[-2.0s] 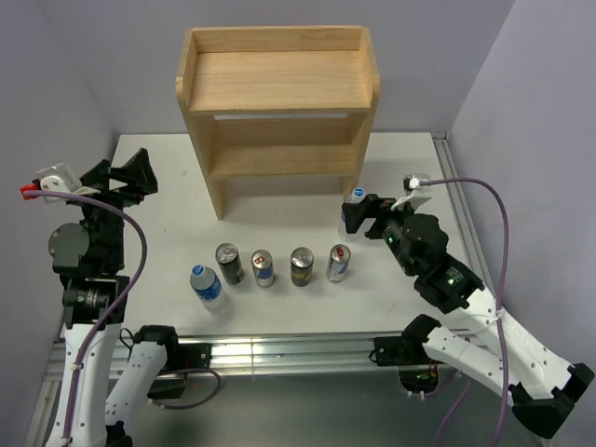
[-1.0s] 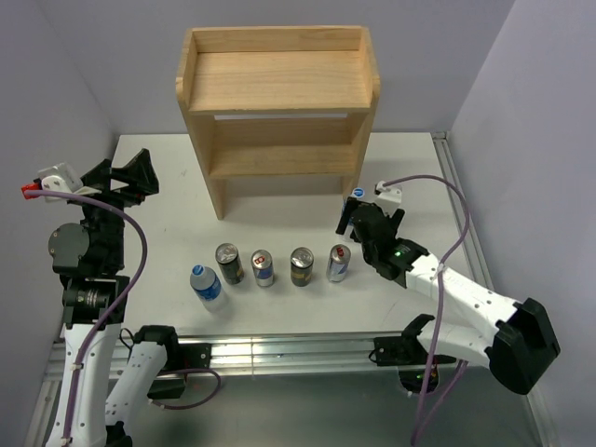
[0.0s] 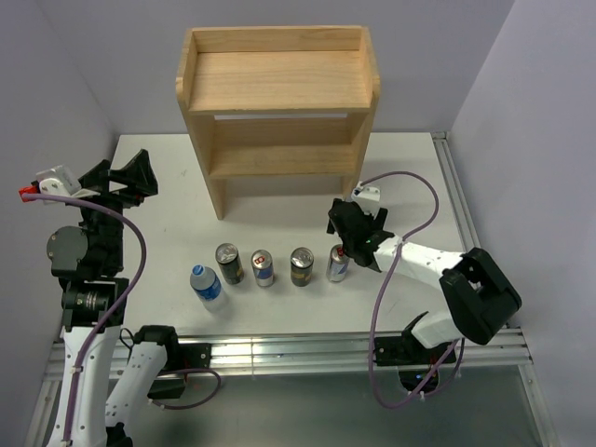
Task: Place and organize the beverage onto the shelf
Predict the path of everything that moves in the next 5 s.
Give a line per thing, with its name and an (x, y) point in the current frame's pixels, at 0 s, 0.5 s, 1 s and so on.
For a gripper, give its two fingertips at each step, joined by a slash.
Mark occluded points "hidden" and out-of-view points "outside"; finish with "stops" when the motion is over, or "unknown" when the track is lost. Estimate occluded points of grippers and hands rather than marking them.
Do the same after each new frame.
clear bottle with blue label: (351, 215) hidden hidden hidden hidden (380, 168) hidden hidden hidden hidden hidden
robot's right gripper: (340, 219)/(369, 226) (338, 212)/(367, 219) (344, 210)/(365, 216) (351, 216)/(372, 221) (359, 206)/(383, 211) (372, 147)/(401, 152) (339, 81)/(373, 82) (331, 65)/(366, 63) (344, 51)/(378, 51) (337, 55)/(367, 58) (338, 52)/(369, 56)

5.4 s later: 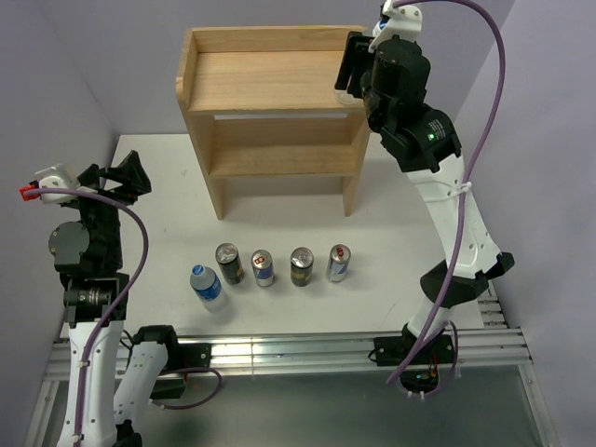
clear bottle with blue label: (360, 63) (354, 70) (349, 72) (346, 67) (342, 62) (334, 53) (323, 35) (327, 36) (331, 39) stops
robot's right gripper: (344, 60)/(375, 63) (336, 69)/(367, 71) (336, 68)/(367, 70) (331, 61)/(362, 64) (320, 59)/(359, 63) (312, 58)/(350, 61) (316, 61)/(338, 63) (316, 59)/(340, 62) (316, 57)/(340, 61) (313, 58)/(342, 63) (307, 73)/(340, 76)

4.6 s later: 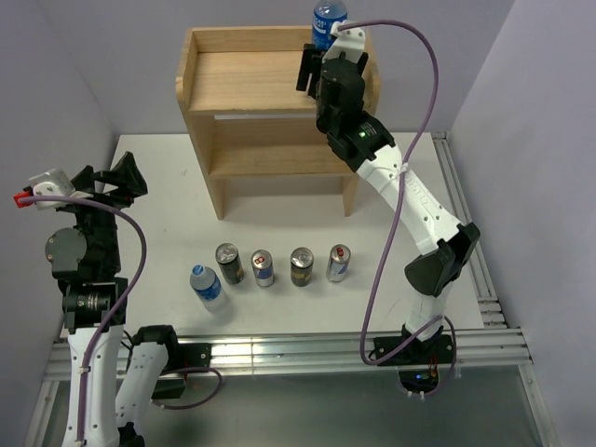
robot's left gripper: (90, 166)/(128, 152) (89, 166)/(127, 152) (88, 166)/(127, 152) (88, 166)/(127, 152) (87, 167)/(125, 152) (93, 164)/(131, 150) (162, 212)/(190, 198) (175, 268)/(201, 252) (183, 284)/(209, 268) (190, 280)/(214, 267) (186, 276)/(208, 265)
robot's right gripper: (309, 65)/(341, 69) (306, 73)/(339, 76) (310, 79)/(345, 82) (313, 87)/(349, 90) (316, 110)/(354, 112) (339, 173)/(377, 174) (362, 214)/(397, 216) (365, 221)/(399, 224) stops

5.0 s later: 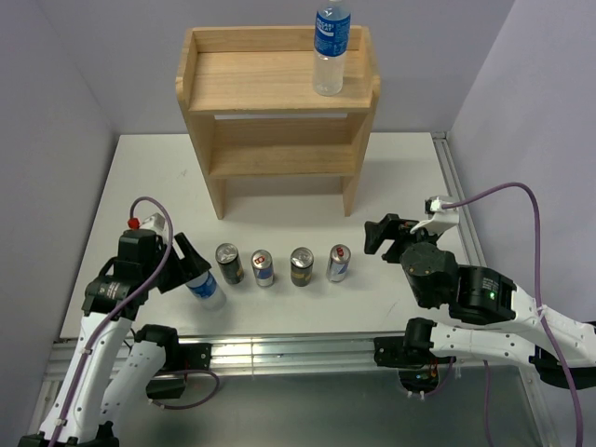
clear bottle with blue label: (204, 287) (199, 287) (191, 276) (187, 245) (190, 229) (190, 221) (191, 218) (189, 214) (189, 216) (198, 213) (223, 205)
robot's left gripper: (187, 276)/(209, 266) (184, 272)/(203, 263) (174, 261)/(192, 253) (171, 231)/(190, 223) (173, 211)/(192, 204) (173, 202)/(192, 195) (177, 202)/(197, 196) (172, 197)/(192, 192) (179, 204)/(198, 199) (180, 201)/(198, 196) (137, 156)/(174, 146)
robot's right gripper: (366, 222)/(399, 225) (363, 223)/(396, 226) (358, 222)/(392, 225) (310, 227)/(346, 218) (268, 247)/(298, 222) (212, 263)/(237, 232) (178, 252)/(203, 220) (172, 242)/(199, 211) (179, 222)/(207, 194) (181, 218)/(201, 199) (219, 213)/(239, 195)

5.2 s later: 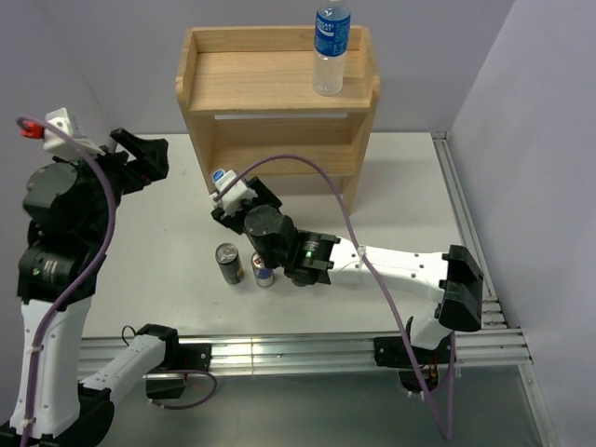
clear bottle with blue label: (236, 201) (273, 101) (269, 75) (284, 61) (297, 52) stops
robot's left gripper: (128, 152)/(166, 140) (158, 178)/(192, 167) (153, 185)/(186, 173) (154, 189)/(186, 177) stops
robot's right gripper: (232, 201)/(253, 183) (256, 101)/(290, 87) (257, 67)/(290, 55) (277, 47)/(309, 38) (272, 47)/(304, 39) (279, 42)/(310, 36) (277, 40)/(310, 34) (274, 41)/(312, 35) (273, 45)/(316, 38) (276, 46)/(319, 39) (278, 51)/(322, 44)

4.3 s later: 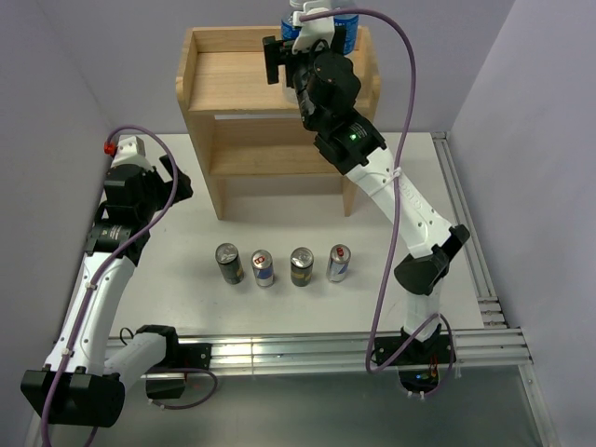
silver and blue can with red tab: (339, 264) (339, 264) (339, 264) (339, 264) (339, 264) (339, 264) hidden hidden (339, 264) (339, 261) (337, 245)
robot's right gripper: (275, 46)/(318, 39) (276, 49)/(320, 42) (280, 55)/(324, 48) (287, 64)/(333, 58) (307, 113)/(354, 108) (324, 220)/(361, 216) (330, 246)/(362, 247) (322, 258)/(353, 259) (323, 261)/(351, 263) (328, 261)/(349, 262) (331, 259)/(350, 260)

